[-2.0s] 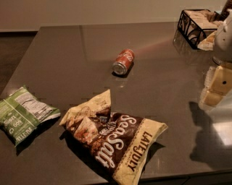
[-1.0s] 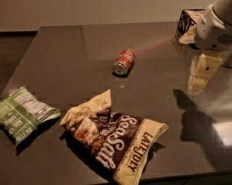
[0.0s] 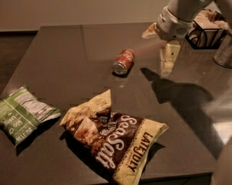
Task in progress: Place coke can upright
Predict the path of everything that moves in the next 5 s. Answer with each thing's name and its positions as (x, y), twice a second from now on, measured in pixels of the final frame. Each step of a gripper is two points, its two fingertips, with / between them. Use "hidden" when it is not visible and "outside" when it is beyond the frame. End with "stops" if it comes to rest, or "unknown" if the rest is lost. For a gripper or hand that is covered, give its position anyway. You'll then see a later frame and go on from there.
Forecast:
red coke can: (124, 62) (124, 62) (124, 62) (124, 62) (124, 62) (124, 62) (124, 62) (124, 62) (125, 61) (126, 56) (126, 53)
robot gripper: (142, 37)/(165, 74) (132, 39)/(159, 75) (122, 41)/(155, 74) (114, 43)/(152, 70) (110, 45)/(149, 66) (108, 47)/(147, 64) (108, 49)/(142, 64) (115, 54)/(136, 63) (117, 54)/(135, 61) (119, 50)/(136, 57) (119, 46)/(137, 53)

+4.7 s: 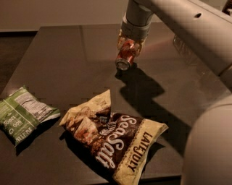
red coke can: (126, 55) (126, 52) (126, 52) (126, 53) (125, 50) (123, 46) (119, 44) (117, 44) (116, 46) (114, 48) (114, 50)
robot gripper: (119, 48)/(137, 56) (118, 45)/(137, 52) (117, 44)/(136, 51) (117, 44)/(135, 52) (116, 42)/(133, 48) (114, 38)/(129, 43) (111, 37)/(123, 39) (109, 38)/(118, 38) (107, 43)/(115, 38) (106, 47)/(113, 40) (105, 49)/(113, 41)

